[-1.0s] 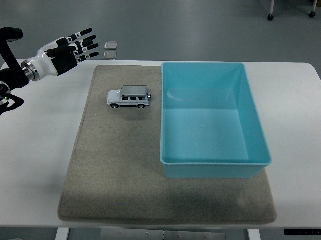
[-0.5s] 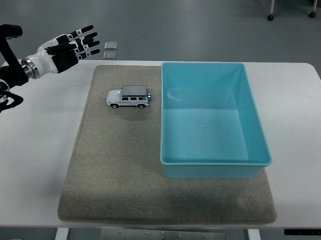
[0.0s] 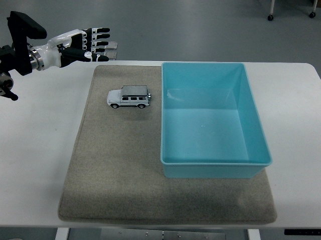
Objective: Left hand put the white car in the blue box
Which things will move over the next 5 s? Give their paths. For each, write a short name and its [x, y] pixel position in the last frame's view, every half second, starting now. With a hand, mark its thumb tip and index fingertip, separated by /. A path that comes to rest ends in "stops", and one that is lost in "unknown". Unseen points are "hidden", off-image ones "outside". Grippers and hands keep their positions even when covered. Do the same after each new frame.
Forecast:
white toy car: [129, 97] [129, 97] [129, 97] [129, 97] [130, 94] [127, 79] [143, 66] [188, 73] [204, 94] [204, 109] [204, 112]
left robot hand: [108, 59]/[109, 30] [121, 81]/[130, 47] [135, 102]/[152, 70] [132, 107]/[149, 80] [132, 104]/[143, 84] [128, 90]/[139, 70] [144, 77]/[156, 56] [187, 85]/[202, 63] [203, 105]/[220, 85] [207, 109]/[227, 77] [201, 61]/[206, 21]

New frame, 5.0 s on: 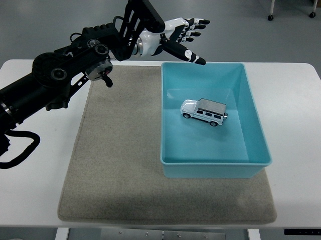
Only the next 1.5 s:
left robot hand: [205, 63]/[209, 22] [130, 24]/[143, 2] [104, 39]/[120, 22] [101, 42]/[119, 25]

